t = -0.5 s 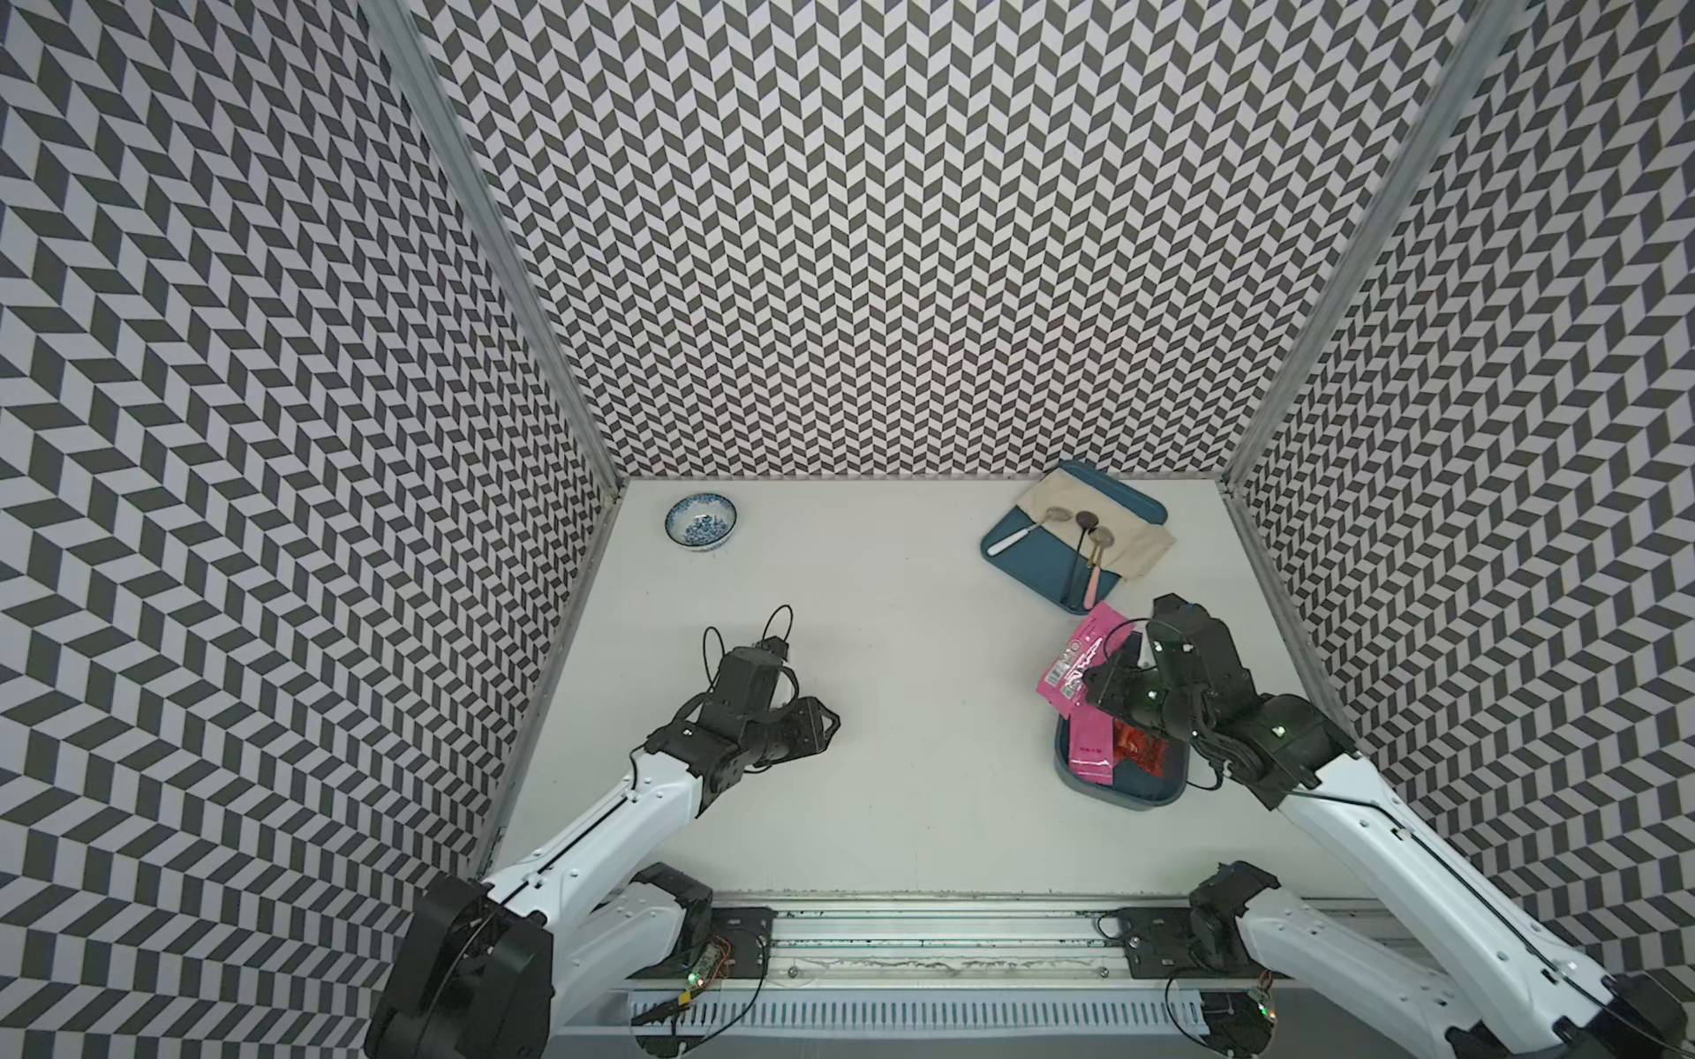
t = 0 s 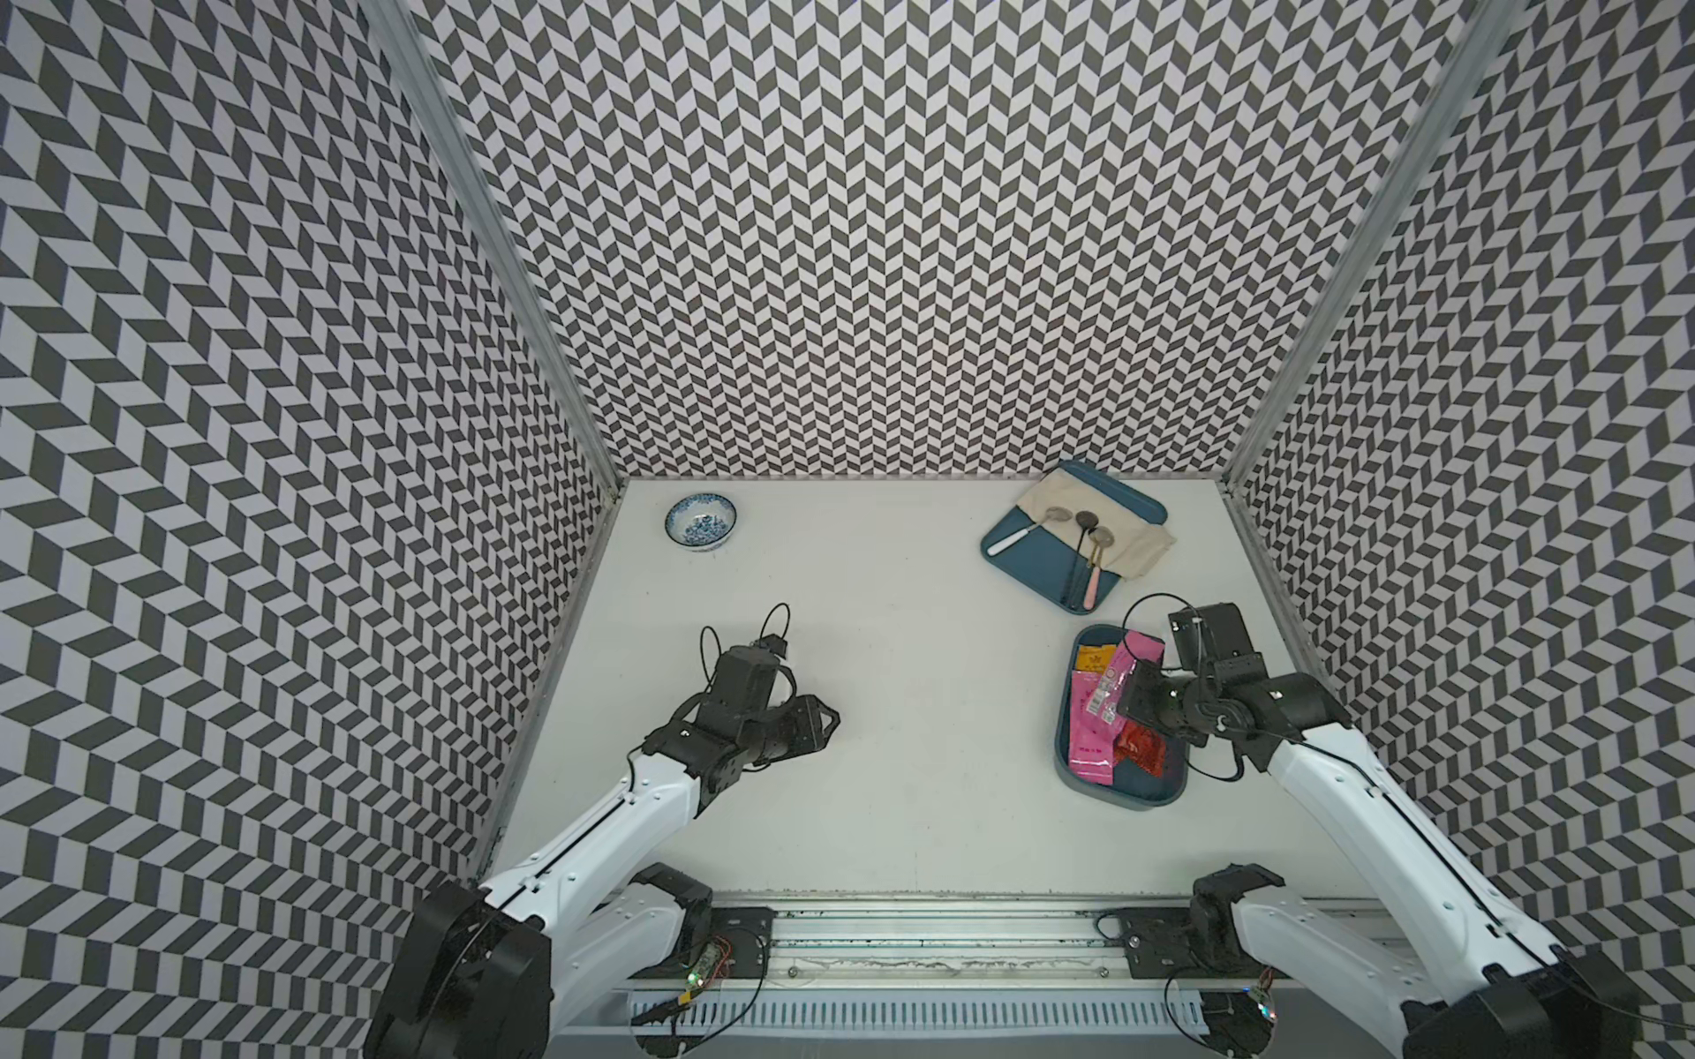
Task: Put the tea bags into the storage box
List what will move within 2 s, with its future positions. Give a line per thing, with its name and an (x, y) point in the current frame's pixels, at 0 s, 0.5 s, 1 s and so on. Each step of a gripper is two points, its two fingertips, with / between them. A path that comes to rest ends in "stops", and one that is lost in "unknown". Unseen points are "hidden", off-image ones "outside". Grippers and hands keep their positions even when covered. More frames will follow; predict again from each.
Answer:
pink tea bag packet: (1123, 678) (1089, 715) stops
robot's left gripper: (818, 724)/(837, 718) (812, 721)/(837, 714) (758, 640)/(818, 626) (687, 618)/(750, 609) (682, 621)/(747, 617)
robot's right gripper: (1124, 700)/(1126, 701) (1093, 720)/(1134, 740) (1105, 610)/(1156, 621) (1131, 605)/(1182, 611) (1120, 628)/(1188, 631)

